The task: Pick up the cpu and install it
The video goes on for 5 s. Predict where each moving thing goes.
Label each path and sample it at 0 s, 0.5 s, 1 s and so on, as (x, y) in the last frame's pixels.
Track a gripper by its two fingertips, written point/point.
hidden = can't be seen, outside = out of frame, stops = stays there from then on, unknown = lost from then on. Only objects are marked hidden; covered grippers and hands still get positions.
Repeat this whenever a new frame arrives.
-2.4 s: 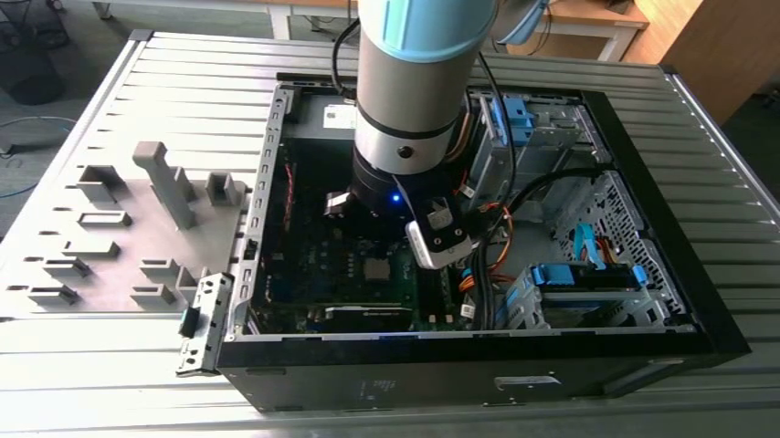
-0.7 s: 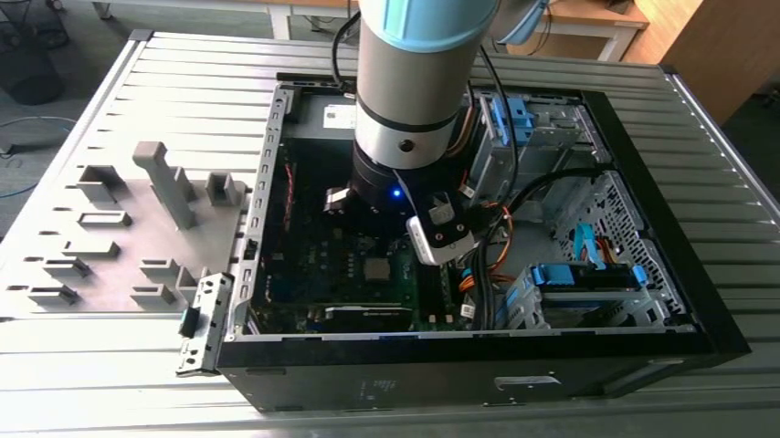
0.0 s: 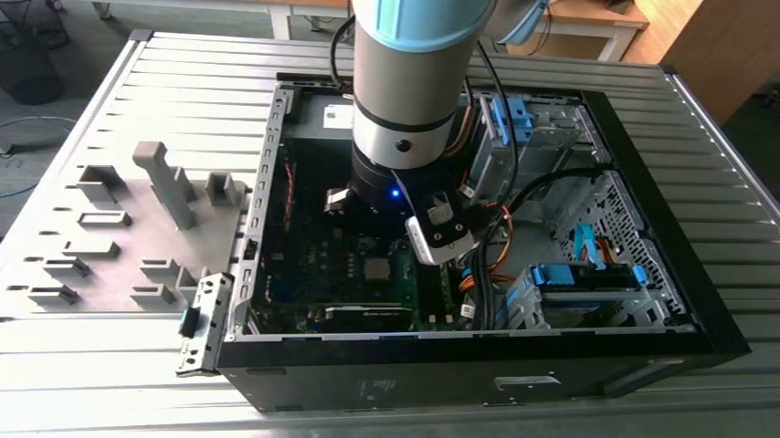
gripper: (388, 251)/(387, 251) (388, 251)/(387, 251) (390, 251)/(389, 251) (395, 251)/(395, 251) (403, 251)/(403, 251) (407, 251)/(406, 251) stops

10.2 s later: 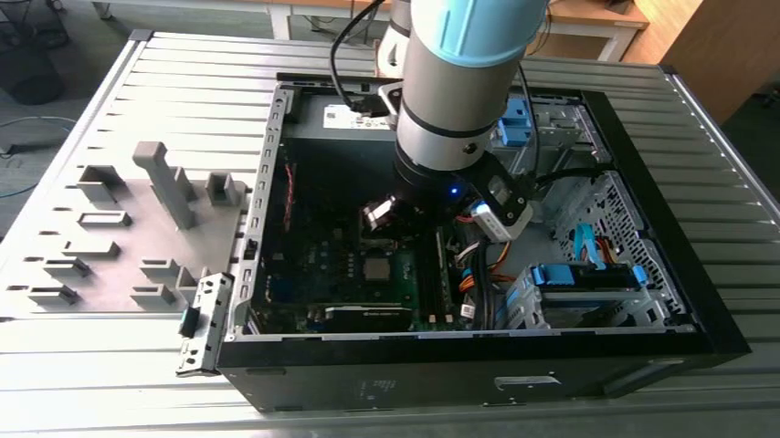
gripper: (418, 243)/(418, 244) (425, 243)/(424, 243) (428, 242)/(427, 243) (428, 239)/(428, 239) (428, 234)/(427, 234) (426, 229)/(426, 229) stops

